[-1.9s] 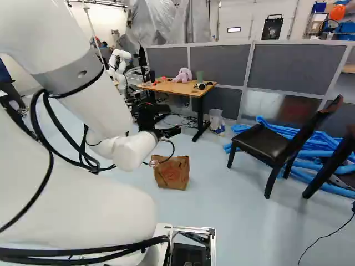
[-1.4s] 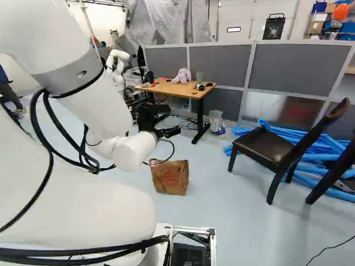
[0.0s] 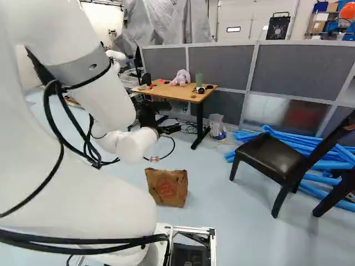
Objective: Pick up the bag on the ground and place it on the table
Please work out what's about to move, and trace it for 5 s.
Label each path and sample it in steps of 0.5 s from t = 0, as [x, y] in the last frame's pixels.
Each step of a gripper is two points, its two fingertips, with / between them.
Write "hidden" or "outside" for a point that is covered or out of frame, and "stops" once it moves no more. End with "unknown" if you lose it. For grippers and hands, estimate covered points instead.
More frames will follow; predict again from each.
black gripper with orange tips: [151, 129]/[180, 128] [150, 127]/[179, 126] [149, 128]/[177, 127] [148, 132]/[175, 131] [148, 136]/[175, 134] [148, 141]/[174, 138] [150, 147]/[175, 143] [151, 155]/[175, 146] [153, 162]/[174, 149] [155, 168]/[173, 154] [157, 173]/[171, 159]

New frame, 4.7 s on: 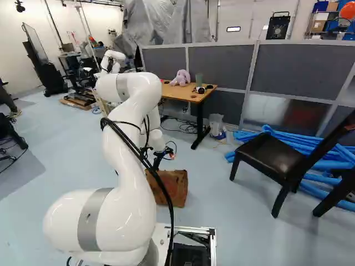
brown paper bag: [167, 188] [167, 188] [167, 188] [167, 188] [167, 188] [168, 188] [169, 186] [170, 184] [169, 181] [169, 177] [168, 174]
black gripper with orange tips: [156, 171]/[172, 156] [158, 175]/[170, 161] [159, 178]/[170, 164] [159, 180]/[169, 167] [160, 182]/[168, 171] [162, 182]/[166, 175] [164, 179]/[165, 177] [164, 176]/[166, 174] [164, 172]/[166, 170] [164, 168]/[165, 167] [163, 165]/[165, 163]

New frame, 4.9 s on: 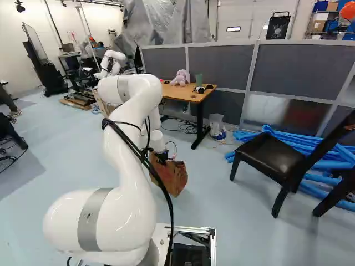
brown paper bag: [168, 175] [168, 171] [167, 168] [166, 165] [165, 162] [164, 158] [164, 155] [163, 151] [163, 147] [163, 145] [163, 144]
black gripper with orange tips: [163, 166]/[165, 164] [163, 163]/[164, 161] [162, 160]/[164, 158] [162, 157]/[163, 155] [161, 154]/[163, 152] [160, 150]/[162, 148] [160, 146]/[161, 145] [159, 142]/[161, 141] [159, 139]/[161, 137] [159, 136]/[161, 134] [159, 134]/[161, 132]

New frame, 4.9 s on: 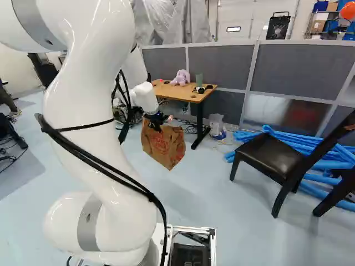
brown paper bag: [163, 144] [163, 143] [162, 142] [159, 140] [157, 136] [157, 127] [158, 119] [162, 111] [166, 104] [168, 100] [168, 97]
black gripper with orange tips: [159, 134]/[161, 132] [158, 132]/[160, 130] [157, 130]/[158, 128] [155, 128]/[156, 126] [153, 123]/[154, 121] [153, 114]/[154, 113] [154, 106]/[156, 104] [158, 98]/[159, 97] [162, 91]/[164, 90] [164, 87]/[166, 85] [164, 83]/[166, 81]

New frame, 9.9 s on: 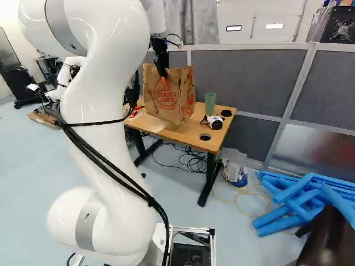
brown paper bag: [169, 94] [169, 98] [169, 104] [169, 106] [169, 107] [169, 107] [169, 107] [169, 107] [169, 107] [170, 105] [171, 101]
black gripper with orange tips: [164, 81]/[166, 80] [164, 85]/[166, 83] [165, 90]/[166, 88] [164, 93]/[166, 90] [160, 94]/[170, 84] [157, 89]/[171, 78] [157, 85]/[171, 73] [157, 81]/[170, 68] [157, 78]/[170, 65] stops

